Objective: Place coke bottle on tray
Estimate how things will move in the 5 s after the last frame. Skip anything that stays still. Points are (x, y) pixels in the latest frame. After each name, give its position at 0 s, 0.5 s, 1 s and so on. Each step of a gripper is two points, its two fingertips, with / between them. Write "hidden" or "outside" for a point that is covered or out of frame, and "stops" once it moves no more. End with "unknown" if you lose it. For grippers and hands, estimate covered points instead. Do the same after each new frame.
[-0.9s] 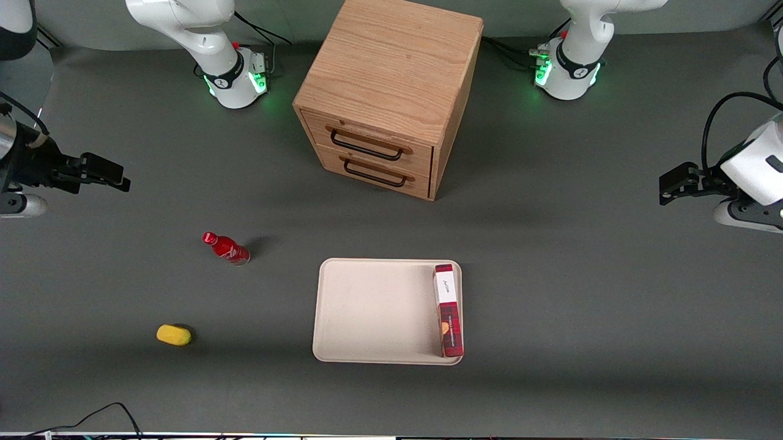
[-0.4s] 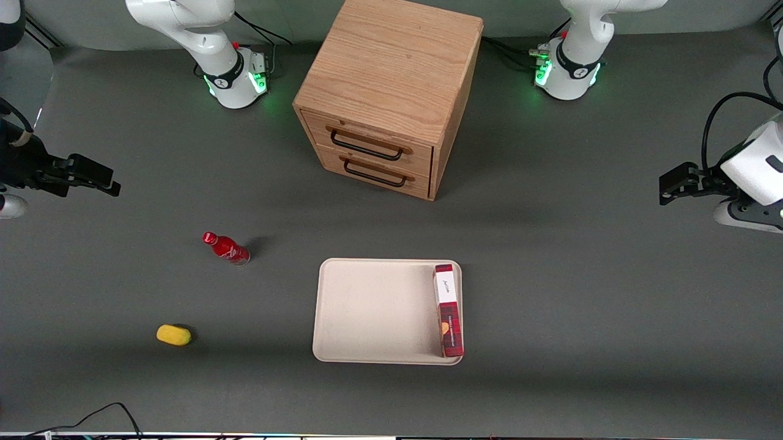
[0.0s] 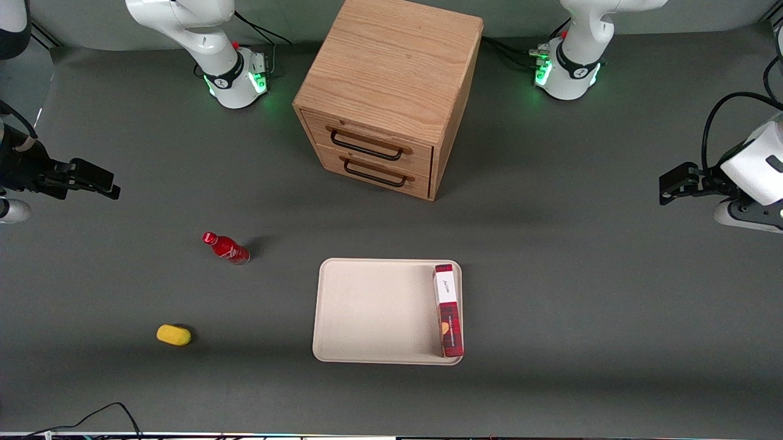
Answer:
red coke bottle: (228, 249) (228, 249) (228, 249) (228, 249) (228, 249) (220, 245) (209, 238) (154, 198) (188, 225) (274, 286) (304, 308)
gripper: (69, 195)/(118, 195) (92, 208)/(137, 208) (159, 233)/(196, 232) (183, 235)/(216, 232) (196, 243)/(223, 240) (208, 246)/(220, 244) (193, 240)/(205, 239) (116, 191)/(132, 189) (147, 218)/(163, 215) (255, 283)/(270, 279) (298, 314)/(311, 310)

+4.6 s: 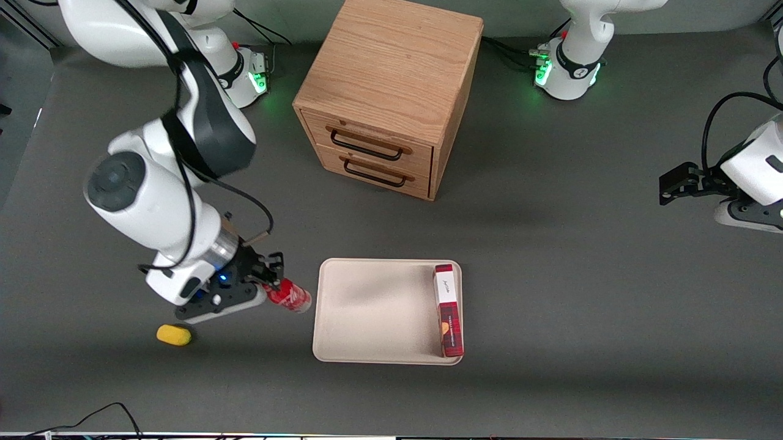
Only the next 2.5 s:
red coke bottle: (288, 295) (306, 311) (325, 326) stops
gripper: (263, 291)/(277, 287) (302, 317)/(314, 313) (307, 326)/(319, 322) (303, 328)/(327, 320) (271, 314)/(310, 303) (174, 237)/(219, 232)

